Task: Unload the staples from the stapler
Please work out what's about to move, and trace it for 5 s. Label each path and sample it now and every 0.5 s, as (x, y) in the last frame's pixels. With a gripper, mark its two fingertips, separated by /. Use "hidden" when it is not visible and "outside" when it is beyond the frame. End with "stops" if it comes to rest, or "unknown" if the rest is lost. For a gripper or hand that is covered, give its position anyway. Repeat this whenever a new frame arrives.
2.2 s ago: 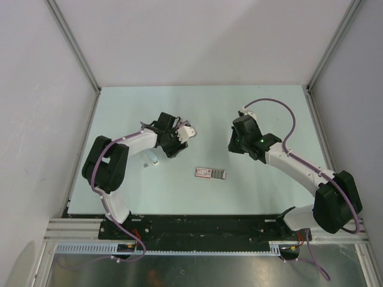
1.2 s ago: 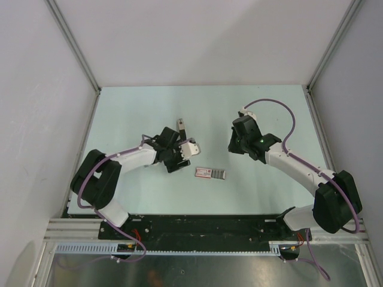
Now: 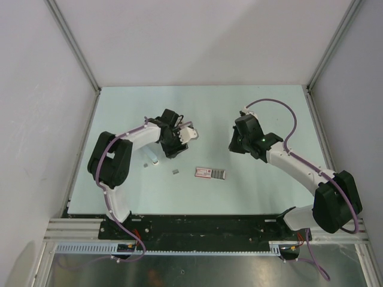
small grey staple strip: (172, 158) (172, 158) (172, 158) (172, 158) (171, 158) (170, 159) (191, 134) (202, 117) (200, 113) stops
robot's left gripper: (171, 147)/(175, 157) (173, 151)/(175, 157) (174, 155)/(175, 157) (172, 153)/(175, 159) (173, 156)/(174, 159) (174, 158)/(174, 158) (201, 116)/(201, 116) (207, 114)/(207, 114) (203, 106)/(203, 106) stops
robot's right gripper: (230, 147)/(230, 147) (230, 147)/(230, 147) (230, 148)/(230, 148) (230, 148)/(230, 148) (229, 148)/(229, 148) (228, 148)/(228, 148) (212, 138)/(217, 138) (200, 127)/(207, 123) (201, 119)/(205, 115) (200, 114)/(202, 112) (199, 113)/(200, 112)

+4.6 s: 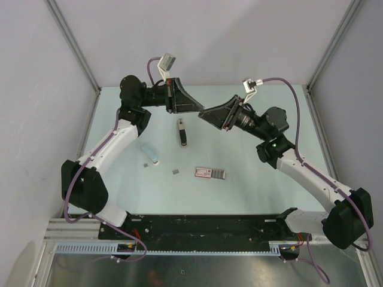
small grey staple strip: (202, 112) (201, 112) (203, 116) (216, 137) (233, 157) (235, 161) (237, 164) (229, 172) (221, 179) hidden hidden
robot's left gripper: (204, 108)/(204, 108) (204, 108)/(204, 108) (202, 105)/(200, 107) (199, 112)/(207, 119) (196, 139)/(204, 148) (199, 150)/(205, 160) (200, 158)/(206, 168) (198, 159)/(204, 170) (177, 131)/(191, 145) (173, 130)/(188, 143) (173, 131)/(187, 144)
robot's right gripper: (199, 113)/(201, 111) (199, 113)/(200, 112) (200, 116)/(200, 116) (214, 136)/(215, 136) (233, 156)/(235, 157) (235, 162)/(237, 163) (236, 162)/(238, 163) (230, 167)/(231, 167) (219, 179)/(221, 179) (215, 177)/(217, 177) (214, 177)/(216, 177)

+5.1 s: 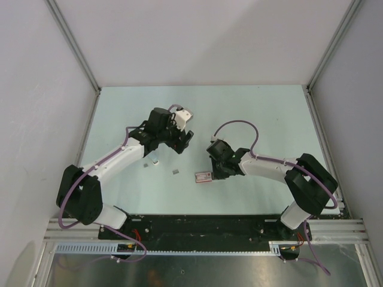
robot's left gripper: (173, 132)/(187, 144) (173, 132)/(187, 144) (173, 131)/(187, 144) (173, 131)/(187, 144) (173, 131)/(187, 144) (173, 131)/(187, 144) (173, 131)/(188, 144) (177, 137)/(190, 151) (178, 140)/(190, 154) (177, 140)/(189, 155) (174, 155)/(183, 170)
robot's right gripper: (214, 177)/(216, 177) (214, 177)/(216, 177) (212, 176)/(216, 175) (214, 175)/(216, 175) (214, 175)/(215, 175) (213, 177)/(213, 177) (212, 174)/(212, 174) (211, 175)/(211, 175) (209, 176)/(209, 176) (206, 168)/(208, 167) (211, 161)/(213, 161)

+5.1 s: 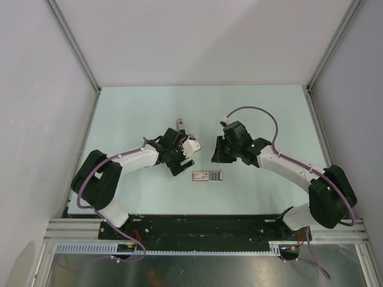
robot's left gripper: (173, 156)/(181, 171) (174, 161)/(180, 174) (175, 167)/(178, 178) (178, 167)/(180, 174) (178, 168)/(179, 174) (178, 172)/(178, 172) (186, 160)/(186, 160) (204, 120)/(204, 120) stops
robot's right gripper: (212, 160)/(214, 160) (213, 159)/(215, 159) (214, 159)/(215, 159) (214, 160)/(214, 160) (214, 159)/(214, 159) (215, 159)/(215, 159) (217, 152)/(218, 152) (211, 137)/(218, 135) (205, 132)/(211, 128) (202, 129)/(206, 127) (201, 127)/(203, 127)

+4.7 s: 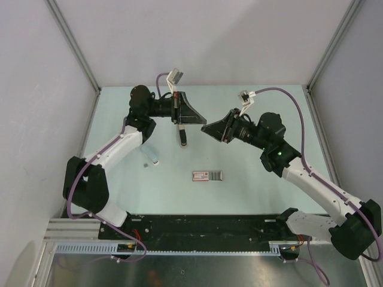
small grey staple strip: (204, 126) (203, 126) (203, 128) (208, 159) hidden hidden hidden hidden hidden hidden hidden
robot's left gripper: (206, 121)/(206, 121) (205, 121)/(205, 121) (203, 118)/(201, 119) (182, 120)/(195, 124) (170, 135)/(185, 144) (172, 136)/(186, 146) stops
robot's right gripper: (202, 128)/(204, 127) (201, 127)/(202, 127) (201, 132)/(203, 131) (206, 158)/(208, 158) (212, 174)/(215, 174) (215, 176)/(217, 175) (215, 176)/(217, 176) (215, 178)/(217, 177) (215, 178)/(217, 178) (212, 178)/(218, 177) (211, 175)/(214, 174)

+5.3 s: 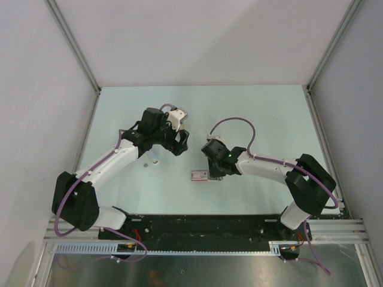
robot's left gripper: (174, 136)/(187, 148) (174, 141)/(186, 153) (175, 143)/(187, 156) (176, 143)/(187, 156) (178, 148)/(188, 162) (182, 159)/(188, 175) (183, 162)/(188, 179) stops
robot's right gripper: (212, 174)/(214, 174) (217, 173)/(217, 173) (216, 174)/(216, 174) (213, 175)/(213, 175) (217, 163)/(219, 163) (228, 174)/(229, 174) (222, 174)/(223, 174) (217, 175)/(218, 175) (223, 170)/(223, 170) (225, 179)/(227, 179) (220, 175)/(221, 176)

